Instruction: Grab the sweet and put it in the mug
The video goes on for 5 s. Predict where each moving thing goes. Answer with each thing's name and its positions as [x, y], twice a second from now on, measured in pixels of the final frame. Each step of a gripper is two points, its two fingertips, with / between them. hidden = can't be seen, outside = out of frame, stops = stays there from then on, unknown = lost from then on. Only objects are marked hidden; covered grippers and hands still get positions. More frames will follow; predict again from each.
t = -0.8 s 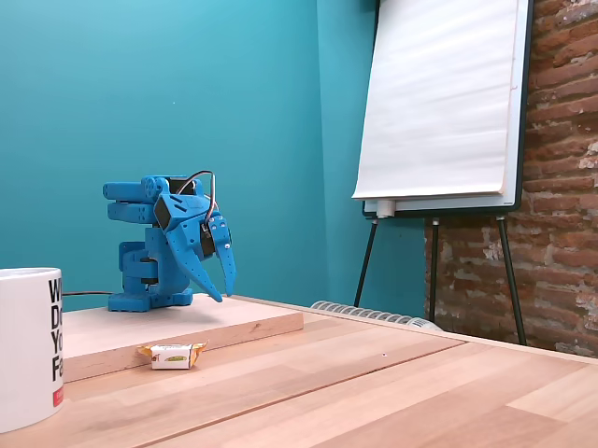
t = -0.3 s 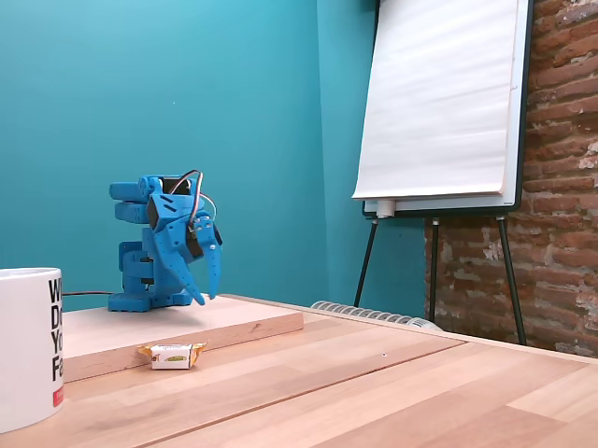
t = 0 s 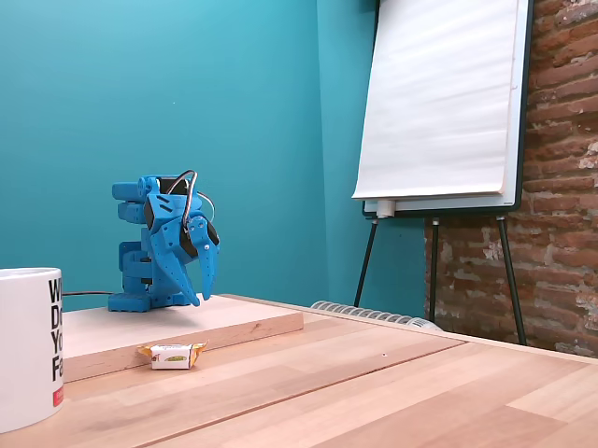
blue robot gripper: [197, 305]/[206, 300] [201, 284]/[210, 278] [189, 280]/[199, 276] [165, 300]/[176, 297] [160, 310]/[176, 308] [161, 315]/[186, 316] [162, 321]/[192, 323] [163, 328]/[192, 329] [163, 335]/[192, 335] [160, 346]/[192, 343] [153, 360]/[190, 352]

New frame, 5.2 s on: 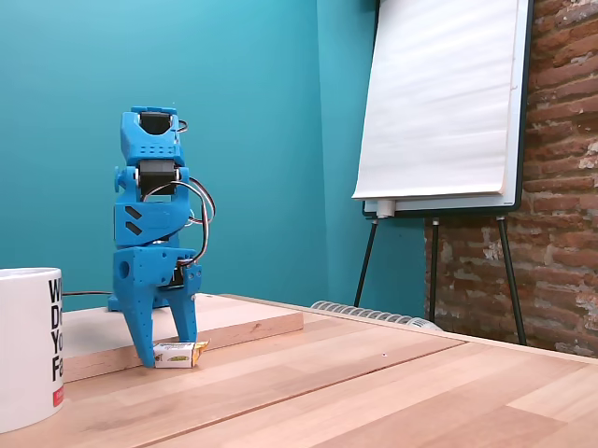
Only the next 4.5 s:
white and yellow wrapped sweet: [175, 355] [171, 356] [165, 170] [94, 187] [19, 234] hidden hidden hidden hidden hidden
blue robot gripper: [150, 367]/[190, 356] [153, 367]/[179, 357] [153, 182]/[178, 180] [81, 191]/[108, 199] [7, 231]/[35, 248] [53, 237]/[73, 242] [104, 247]/[116, 243] [200, 311]/[210, 307] [209, 314]/[219, 309] [206, 316]/[216, 313]

